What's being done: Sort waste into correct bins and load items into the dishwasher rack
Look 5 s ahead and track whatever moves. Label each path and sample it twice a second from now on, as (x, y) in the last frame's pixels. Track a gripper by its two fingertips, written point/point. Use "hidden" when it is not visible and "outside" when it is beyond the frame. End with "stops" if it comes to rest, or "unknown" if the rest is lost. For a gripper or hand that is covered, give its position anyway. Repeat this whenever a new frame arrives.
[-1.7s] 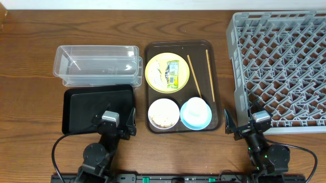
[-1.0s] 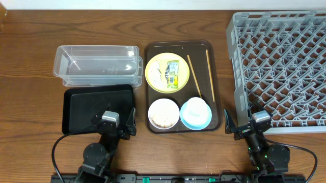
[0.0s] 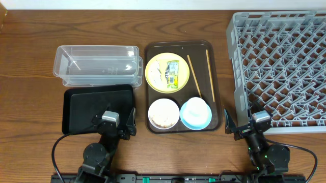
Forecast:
robot's left gripper: (109, 105)/(132, 108) (110, 105)/(133, 109) (114, 99)/(137, 106) (120, 89)/(145, 92) (152, 100)/(171, 104) (177, 105)/(193, 113) (186, 108)/(187, 108) (176, 98)/(176, 98) (182, 102)/(182, 102) (186, 101)/(186, 101) (186, 102)/(186, 103)
robot's right gripper: (226, 110)/(253, 102) (223, 111)/(248, 102) (218, 117)/(239, 104) (222, 108)/(245, 104) (217, 106)/(234, 106) (219, 113)/(236, 116) (213, 119)/(231, 118) (211, 105)/(229, 100) (191, 125)/(198, 103) (190, 126)/(193, 100) (191, 126)/(192, 104)

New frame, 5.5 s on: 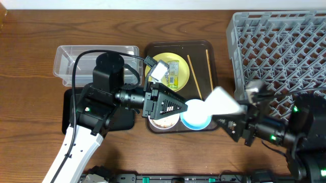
white cup: (222, 104) (259, 100) (269, 100) (260, 103) (257, 104) stops
robot's left gripper: (185, 101)/(187, 106) (185, 101)/(187, 107) (185, 101)/(187, 107) (185, 101)/(187, 107) (174, 114)/(186, 118) (172, 107)/(184, 110) (171, 102)/(183, 104) (172, 105)/(181, 104) (175, 102)/(185, 100) (169, 106)/(178, 103) (168, 107)/(177, 106)
robot's right gripper: (215, 115)/(226, 106) (265, 107)/(281, 115) (260, 100)/(275, 108) (251, 96)/(271, 109) (249, 88)/(271, 100) (239, 100)/(261, 105) (239, 104)/(261, 108) (238, 107)/(260, 110) stops

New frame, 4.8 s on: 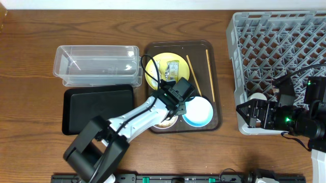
white bowl: (163, 113) (160, 115) (157, 112) (148, 104) (131, 97) (122, 98) (121, 97) (121, 98) (125, 104) (139, 108) (158, 112)
rice and food scraps: (163, 117) (160, 118) hidden (145, 106) (128, 105) (113, 114) (114, 112) stops
robot's left gripper: (169, 108)/(177, 106) (167, 110)/(175, 110) (171, 113)/(172, 113) (165, 104)/(165, 104) (132, 93)/(133, 93) (120, 92)/(120, 91) (119, 91)/(119, 91) (117, 92)/(117, 92) (122, 98)/(122, 97) (150, 107)/(151, 107) (158, 113)/(169, 114)

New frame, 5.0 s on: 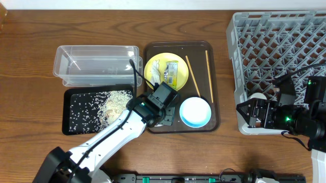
green snack wrapper: (171, 75) (171, 75) hidden hidden (121, 68) (119, 71) (119, 71) (119, 71) (119, 71) (119, 74) (119, 75)
crumpled white tissue: (155, 73) hidden hidden hidden (155, 73) (155, 73) hidden hidden hidden hidden (122, 63)
robot's left gripper: (158, 113)/(169, 114) (157, 76)/(173, 78) (166, 77)/(178, 81) (172, 77)/(172, 77) (120, 57)/(130, 56) (149, 61)/(164, 64) (152, 75)/(156, 77) (148, 56)/(149, 56) (117, 65)/(129, 64) (116, 74)/(140, 78) (100, 83)/(130, 90)
robot's right gripper: (238, 107)/(261, 111) (238, 107)/(261, 111) (238, 107)/(261, 110) (238, 107)/(261, 110) (238, 107)/(261, 110) (238, 107)/(261, 110) (238, 107)/(262, 110) (238, 107)/(262, 110) (239, 106)/(264, 109) (244, 104)/(271, 107) (245, 104)/(272, 108)

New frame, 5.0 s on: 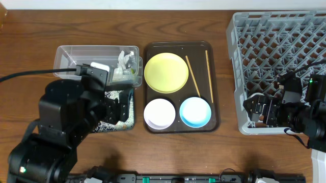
wooden chopstick: (194, 78) (194, 78) (194, 78) (194, 78) (194, 78) (194, 78) (194, 78) (194, 78) (194, 78) (198, 76) (218, 66)
robot's left gripper: (100, 83)/(130, 90) (90, 105)/(120, 112) (90, 103)/(118, 107) (105, 106)/(129, 111) (108, 104)/(132, 109) stops
robot's right gripper: (245, 104)/(272, 108) (245, 104)/(272, 108) (245, 104)/(272, 108) (245, 104)/(272, 108) (245, 104)/(272, 108) (245, 104)/(272, 108) (240, 91)/(263, 96) (197, 83)/(215, 79) (196, 74)/(206, 73) (194, 84)/(197, 83) (208, 71)/(208, 71)

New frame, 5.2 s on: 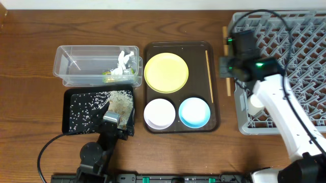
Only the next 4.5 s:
wooden chopstick: (227, 62) (251, 58) hidden hidden hidden hidden hidden hidden hidden hidden
wooden chopstick: (209, 77) (209, 77) (209, 77) (209, 77) (207, 77) (204, 77) (215, 73) (233, 67) (244, 64) hidden
robot's right gripper: (229, 65)/(229, 65) (251, 61)/(251, 61) (211, 68)/(220, 66) (205, 76)/(212, 75) (205, 77)/(207, 77) (204, 81)/(204, 81) (225, 61)/(225, 61) (251, 59)/(252, 59) (212, 83)/(221, 81) (199, 110)/(208, 108)

